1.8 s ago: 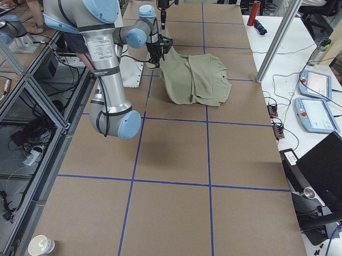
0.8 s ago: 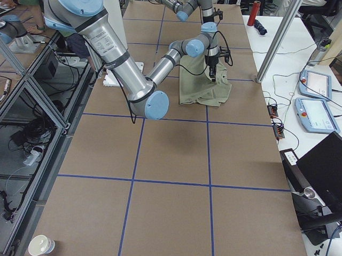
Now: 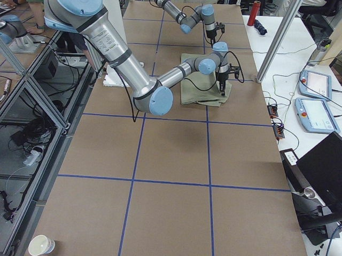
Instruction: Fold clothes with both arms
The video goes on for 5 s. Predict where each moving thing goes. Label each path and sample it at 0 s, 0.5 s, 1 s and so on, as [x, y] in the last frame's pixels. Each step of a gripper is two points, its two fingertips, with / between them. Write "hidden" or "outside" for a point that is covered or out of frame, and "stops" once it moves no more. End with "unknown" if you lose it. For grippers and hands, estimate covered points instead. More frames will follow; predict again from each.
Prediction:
olive green shirt: [204, 80] [204, 80] [204, 80] [204, 80] [204, 80] [204, 80] [204, 80] [203, 79] [202, 78] [206, 71] [211, 65]
robot's left gripper: [214, 53]/[214, 53] [213, 54]/[213, 54] [210, 46]/[208, 50] [197, 44]/[195, 46] [188, 53]/[188, 54] [186, 55]/[186, 56] [185, 56]/[185, 57] [185, 56]/[185, 56] [192, 49]/[192, 49] [212, 43]/[212, 43] [230, 41]/[230, 41]
robot's right gripper: [223, 95]/[223, 96] [223, 97]/[223, 98] [227, 93]/[227, 100] [229, 92]/[229, 100] stops

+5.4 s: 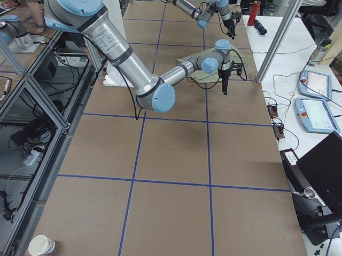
olive green shirt: [215, 63] [215, 63] [215, 63] [215, 63] [216, 63] [216, 63] [212, 66] [202, 72] [197, 74] [193, 75] [193, 75]
robot's right gripper: [225, 84]/[223, 93] [213, 76]/[208, 83] [205, 77]/[200, 83] [202, 79]/[199, 84] [201, 81]/[199, 84] [200, 80]/[200, 81] [190, 79]/[189, 79] [168, 77]/[168, 78] [160, 77]/[159, 77] [167, 75]/[164, 80] [172, 72]/[171, 80]

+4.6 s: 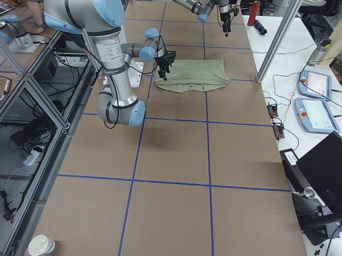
robot's right gripper: [168, 74]/[165, 80] [171, 72]/[171, 80] [162, 75]/[165, 81] [161, 79]/[164, 83] [163, 82]/[163, 82] [164, 83]/[164, 83] [158, 88]/[158, 89] [164, 82]/[164, 88] [185, 79]/[186, 86] [191, 82]/[192, 89] [192, 85]/[194, 92]

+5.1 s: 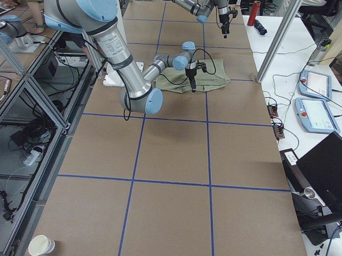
robot's left gripper: [227, 35]/[225, 39] [227, 36]/[224, 40] [223, 40]/[221, 43] [204, 48]/[203, 50] [181, 50]/[181, 50] [168, 54]/[170, 55] [161, 58]/[163, 59] [156, 61]/[158, 62] stops
robot's right gripper: [192, 87]/[195, 93] [199, 96]/[203, 102] [204, 89]/[206, 98] [196, 80]/[194, 90] [183, 75]/[179, 86] [181, 75]/[175, 86] stops

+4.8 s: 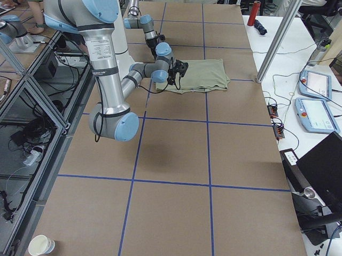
robot's right gripper: [180, 73]/[175, 84] [180, 73]/[175, 84] [180, 73]/[175, 84] [180, 73]/[175, 84] [180, 73]/[175, 84] [180, 72]/[175, 84] [176, 74]/[169, 84] [167, 77]/[159, 84] [165, 80]/[157, 87] [165, 81]/[157, 88] [164, 82]/[159, 86]

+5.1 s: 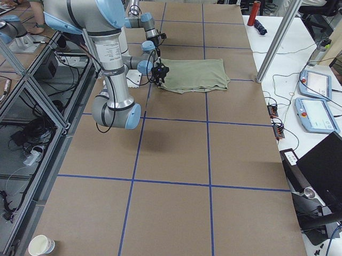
robot's left gripper: [160, 63]/[160, 63] [159, 61]/[159, 61] [157, 49]/[157, 49] [161, 39]/[161, 39] [182, 46]/[182, 46] [198, 52]/[198, 52] [202, 58]/[202, 58] [203, 58]/[203, 59] [203, 58]/[204, 59] [207, 51]/[207, 55] [210, 45]/[209, 49]
robot's right gripper: [164, 82]/[160, 86] [163, 82]/[163, 82] [162, 68]/[161, 68] [163, 61]/[163, 61] [181, 69]/[181, 69] [195, 76]/[195, 76] [199, 78]/[199, 78] [202, 79]/[202, 79] [204, 80]/[204, 81] [207, 74]/[203, 80] [197, 69]/[193, 77]

